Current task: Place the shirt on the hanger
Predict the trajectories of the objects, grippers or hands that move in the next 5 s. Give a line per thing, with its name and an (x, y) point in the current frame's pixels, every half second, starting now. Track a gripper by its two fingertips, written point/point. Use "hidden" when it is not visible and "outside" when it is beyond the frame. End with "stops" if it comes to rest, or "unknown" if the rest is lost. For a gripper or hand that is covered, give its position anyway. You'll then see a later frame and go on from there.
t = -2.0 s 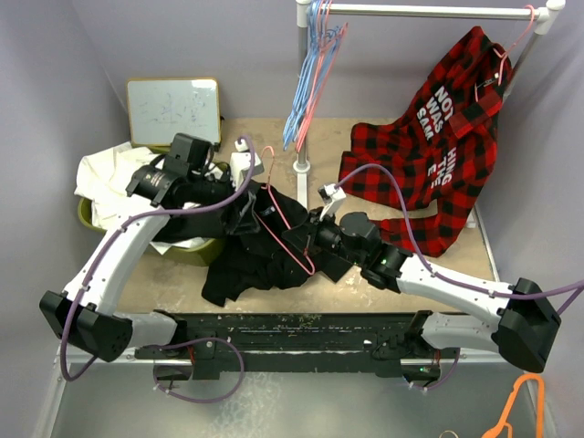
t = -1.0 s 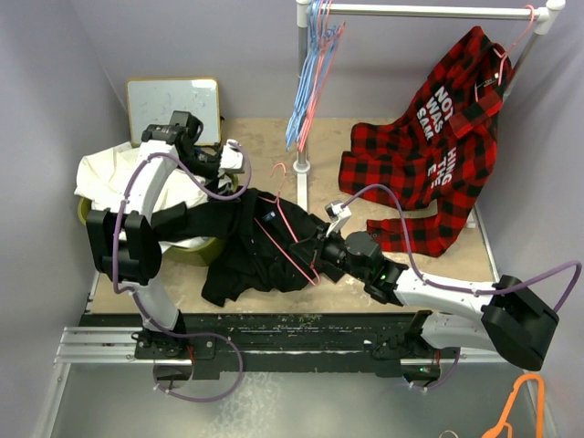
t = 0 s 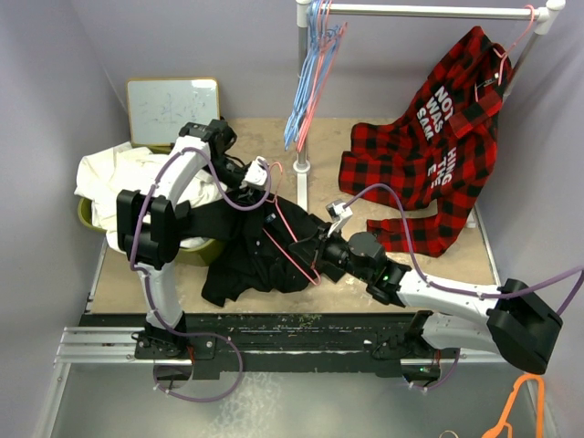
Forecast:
black button-up shirt: (252, 245) (252, 245) (251, 245) (247, 244) (241, 241) (239, 233) (236, 233) (235, 232) (238, 231) (241, 229) (242, 224)
pink wire hanger: (276, 223) (276, 221) (276, 219) (278, 217) (279, 208) (259, 179) (253, 180) (246, 186) (241, 185) (236, 183) (228, 168)
green laundry basket: (153, 206) (153, 206) (150, 209) (143, 216) (141, 226) stops
pile of white clothes: (148, 196) (148, 196) (145, 198) (139, 205) (139, 215) stops
robot's left gripper: (263, 198)/(259, 208) (270, 204)/(268, 209) (273, 206)/(273, 207) (268, 198)/(267, 199) (267, 193)/(267, 194) (246, 173)/(246, 174) (241, 176)/(241, 177) (231, 180)/(232, 181) (226, 180)/(226, 181) (221, 170)/(221, 171) (218, 161)/(219, 162)
robot's right gripper: (290, 245)/(291, 245) (292, 241)/(293, 241) (292, 239)/(293, 239) (299, 233)/(300, 232) (303, 228)/(323, 215) (309, 251)/(330, 237) (294, 247)/(304, 242) (321, 226)/(321, 226) (330, 219)/(330, 219) (322, 204)/(323, 204) (248, 203)/(249, 203)

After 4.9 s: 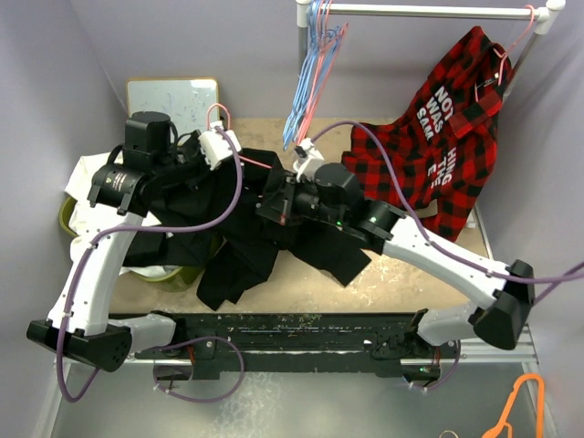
black button-up shirt: (242, 224) (242, 221) (241, 228) (238, 231) (236, 237) (236, 239) (237, 239) (238, 240) (241, 244) (256, 242) (276, 244)
pink wire hanger: (229, 169) (220, 165) (227, 182) (227, 188) (226, 201) (224, 207) (225, 210) (230, 211) (252, 209) (289, 208) (325, 213)
robot's left gripper: (219, 161)/(219, 162) (214, 160)/(215, 161) (217, 175)/(217, 176) (215, 180)/(215, 181) (216, 191)/(216, 192) (211, 190)/(211, 191) (215, 192)/(215, 193) (220, 192)/(220, 193) (229, 188)/(230, 196) (225, 161)/(234, 202) (196, 131)/(223, 168)
robot's right gripper: (258, 210)/(258, 210) (204, 190)/(214, 187) (285, 212)/(312, 189) (307, 240)/(333, 214) (288, 251)/(301, 219) (301, 242)/(306, 231) (280, 236)/(292, 201) (268, 232)/(269, 231) (304, 242)/(304, 241) (321, 247)/(322, 246) (354, 251)/(355, 250)

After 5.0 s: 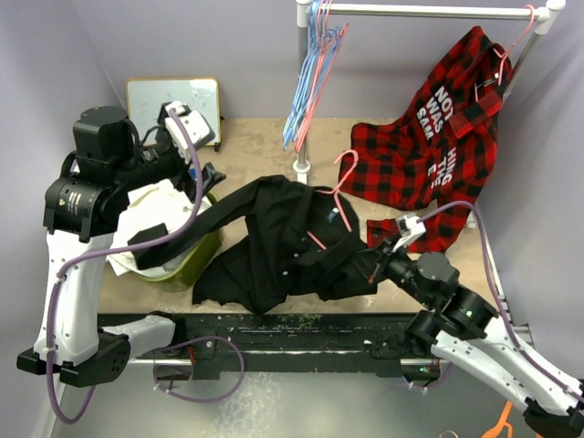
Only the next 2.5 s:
black button-up shirt: (277, 245) (316, 215) (356, 185) (369, 163) (387, 158) (391, 165)
pink wire hanger: (328, 214) (359, 158) (390, 103) (416, 70) (444, 62) (446, 69)
robot's left gripper: (201, 135)/(225, 173) (152, 119)/(195, 134) (145, 138)/(188, 146) (132, 145)/(177, 152) stops
robot's right gripper: (349, 252)/(350, 252) (400, 215)/(401, 215) (392, 156)/(393, 156) (428, 116)/(429, 116) (443, 107)/(444, 107) (440, 112)/(441, 112)

